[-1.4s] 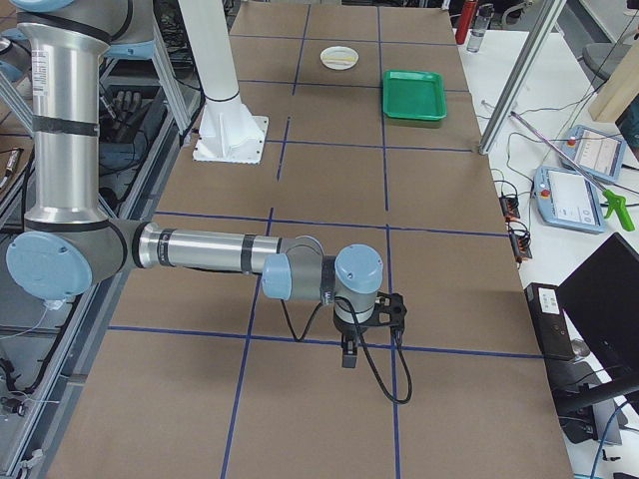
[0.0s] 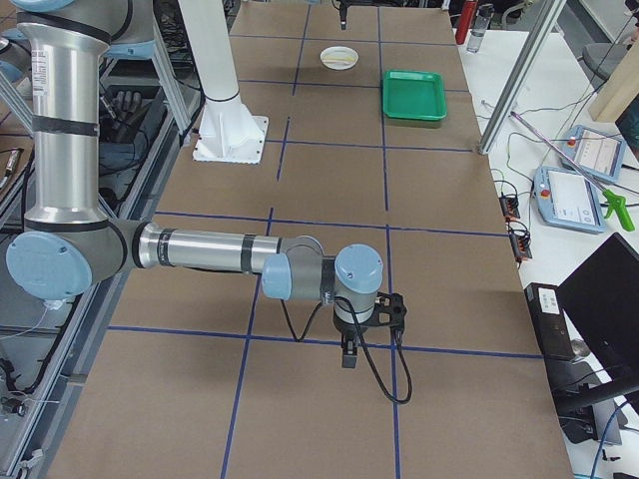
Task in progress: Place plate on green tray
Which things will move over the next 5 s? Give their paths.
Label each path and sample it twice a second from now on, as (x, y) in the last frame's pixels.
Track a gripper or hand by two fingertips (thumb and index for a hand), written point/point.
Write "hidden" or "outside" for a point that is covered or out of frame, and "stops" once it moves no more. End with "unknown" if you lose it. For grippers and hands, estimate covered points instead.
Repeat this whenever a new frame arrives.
white plate with yellow utensils: (339, 58) (339, 58) (339, 58) (339, 58) (339, 58) (339, 58) (339, 58) (339, 59) (343, 57) (356, 59) (379, 67)
right gripper: (343, 30)/(343, 26) (343, 38)/(343, 34) (341, 45)/(341, 41) (339, 51)/(339, 47) (339, 52)/(339, 48) (339, 52)/(339, 49) (338, 53)/(338, 50) (338, 52)/(338, 50) (342, 50)/(342, 48) (354, 51)/(354, 49) (373, 59)/(373, 57)

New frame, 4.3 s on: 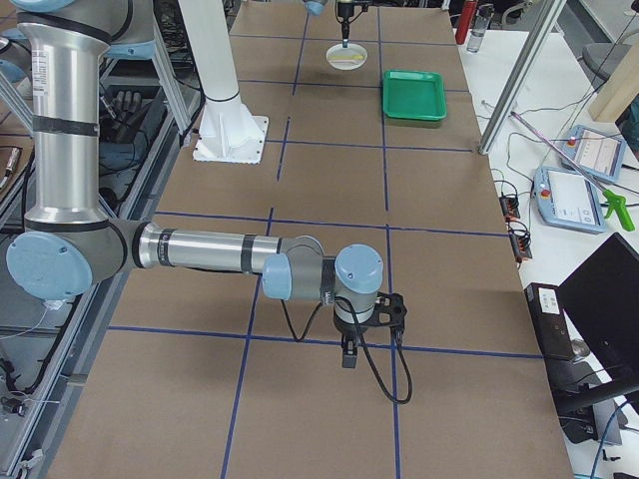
white plate with yellow utensils: (346, 56) (369, 64) (393, 72) (414, 80) (422, 80) (420, 84) (419, 87) stops
right gripper: (345, 48)/(345, 46) (365, 56)/(365, 54) (387, 63)/(387, 61) (407, 69)/(407, 67) (415, 66)/(414, 64) (408, 54)/(407, 52) (401, 42)/(400, 39) (386, 26)/(386, 23) (365, 11)/(364, 8) outside outside

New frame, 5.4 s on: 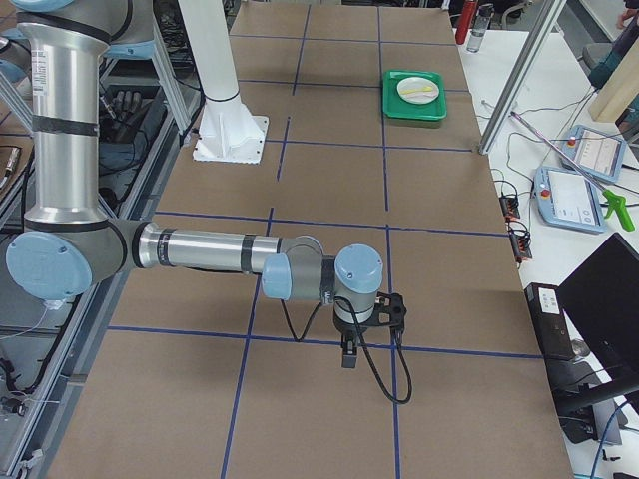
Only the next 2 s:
bystander's hand: (621, 25)/(617, 28) (623, 30)/(620, 33) (626, 35)/(623, 38) (620, 38)/(617, 41) (606, 41)/(602, 44)

